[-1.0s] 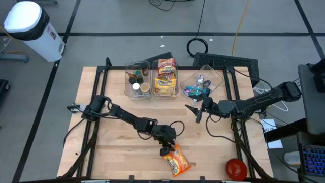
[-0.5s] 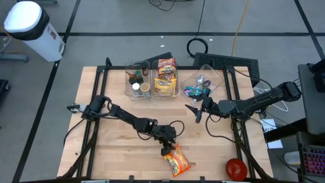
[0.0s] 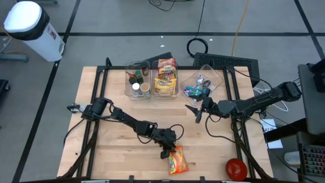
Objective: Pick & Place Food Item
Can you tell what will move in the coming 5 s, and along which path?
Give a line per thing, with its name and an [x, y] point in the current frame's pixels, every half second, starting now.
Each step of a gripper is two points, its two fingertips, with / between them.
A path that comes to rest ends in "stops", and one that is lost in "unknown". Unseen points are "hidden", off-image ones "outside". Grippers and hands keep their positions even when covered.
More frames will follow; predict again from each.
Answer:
orange snack bag: [177, 160] [173, 140] [166, 97] [166, 78] [167, 82] [166, 85] stops
robot's left gripper: [175, 148]/[175, 152] [175, 138]/[175, 138] [164, 92]/[164, 92] [165, 75]/[165, 75] [165, 77]/[166, 78] [160, 62]/[164, 71] [152, 53]/[157, 65] [134, 56]/[139, 66] [120, 67]/[125, 76] [121, 81]/[124, 91] [123, 90]/[124, 100]
robot's right gripper: [185, 104]/[189, 96] [187, 103]/[190, 95] [194, 99]/[197, 91] [193, 100]/[196, 92] [193, 99]/[196, 91] [194, 99]/[197, 91] [211, 89]/[214, 82] [222, 88]/[225, 81] [218, 91]/[221, 84] [214, 94]/[217, 87] [209, 101]/[211, 93]

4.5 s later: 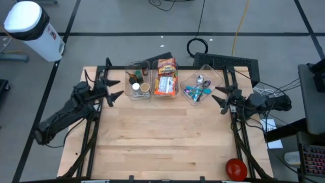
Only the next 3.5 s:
robot's left gripper: [121, 81]/[124, 91] [123, 90]/[124, 100] stops
robot's right gripper: [214, 94]/[217, 87] [209, 101]/[211, 93] [206, 104]/[208, 96] stops

